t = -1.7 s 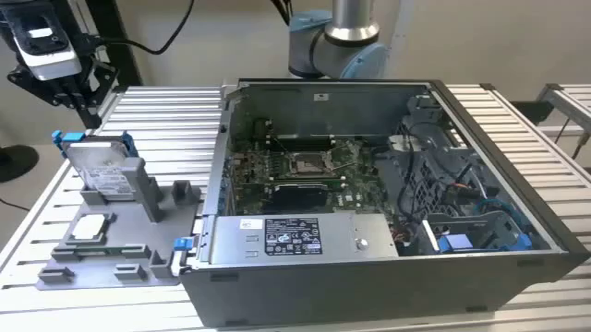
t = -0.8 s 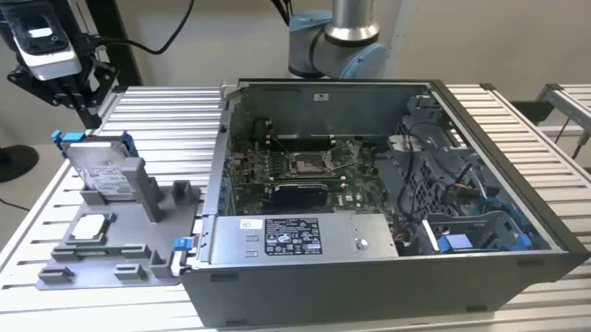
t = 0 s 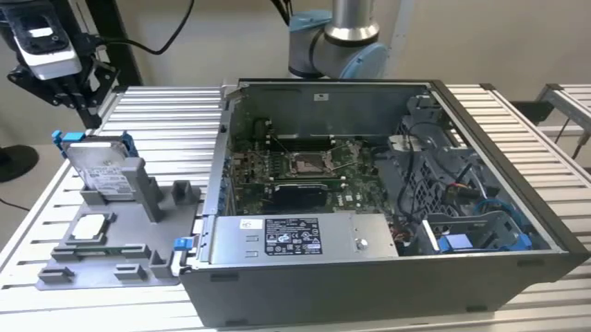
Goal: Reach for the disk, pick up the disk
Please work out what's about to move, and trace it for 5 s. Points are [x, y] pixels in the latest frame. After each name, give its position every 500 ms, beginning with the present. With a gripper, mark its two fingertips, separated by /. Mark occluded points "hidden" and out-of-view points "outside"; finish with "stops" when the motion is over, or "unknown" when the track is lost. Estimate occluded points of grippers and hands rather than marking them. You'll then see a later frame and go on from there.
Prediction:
black two-finger gripper: [90, 127]/[97, 126] [80, 125]/[87, 124] [70, 123]/[76, 123] [64, 123]/[70, 122] [61, 123]/[68, 122] [59, 123]/[65, 122] stops

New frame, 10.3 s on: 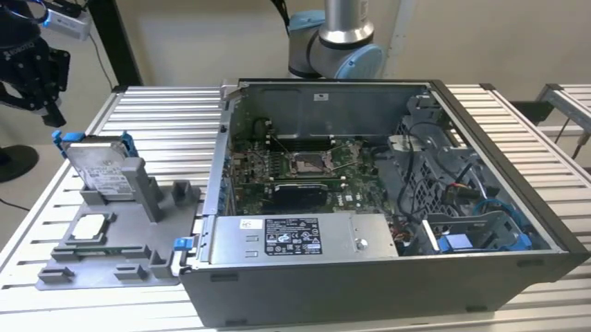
black two-finger gripper: [55, 126]/[61, 124] [56, 126]/[61, 124] [56, 127]/[61, 124] [57, 127]/[61, 124] [57, 128]/[61, 123] [55, 130]/[64, 121] [52, 132]/[66, 119] [50, 134]/[68, 117] [50, 137]/[70, 117] [54, 142]/[73, 122] [58, 147]/[76, 126]

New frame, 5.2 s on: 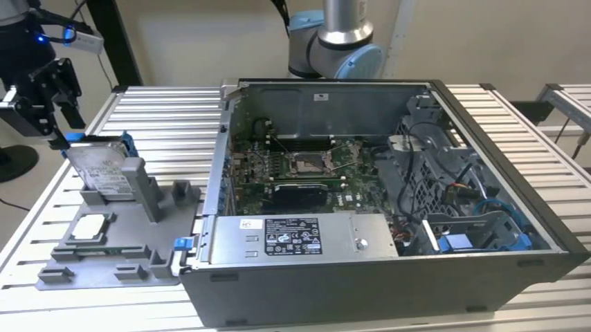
black two-finger gripper: [60, 148]/[78, 127] [63, 152]/[81, 131] [67, 156]/[84, 135] [70, 160]/[88, 138] [73, 164]/[91, 142] [77, 167]/[94, 146] [80, 171]/[96, 149] [82, 173]/[98, 151] [84, 175]/[100, 153] [85, 178]/[101, 155] [87, 176]/[99, 161]

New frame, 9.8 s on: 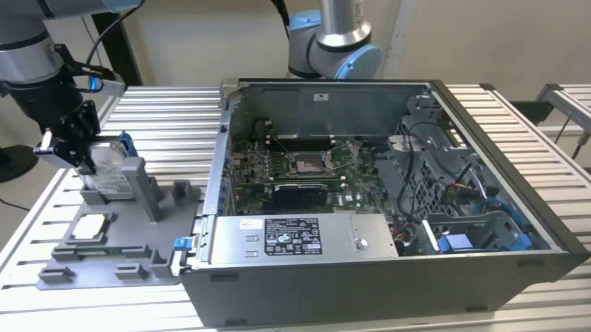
hard disk in blue caddy: [102, 165] [101, 162] [100, 159] [99, 157] [98, 153] [96, 149] [94, 145] [92, 140] [91, 136] [89, 131] [87, 127]
black two-finger gripper: [88, 173]/[96, 163] [86, 171]/[94, 160] [84, 168]/[93, 157] [83, 166]/[91, 155] [80, 162]/[89, 151] [78, 158]/[86, 147] [75, 153]/[83, 142] [72, 148]/[80, 137] [69, 144]/[78, 133] [66, 139]/[75, 128] [63, 135]/[72, 124]

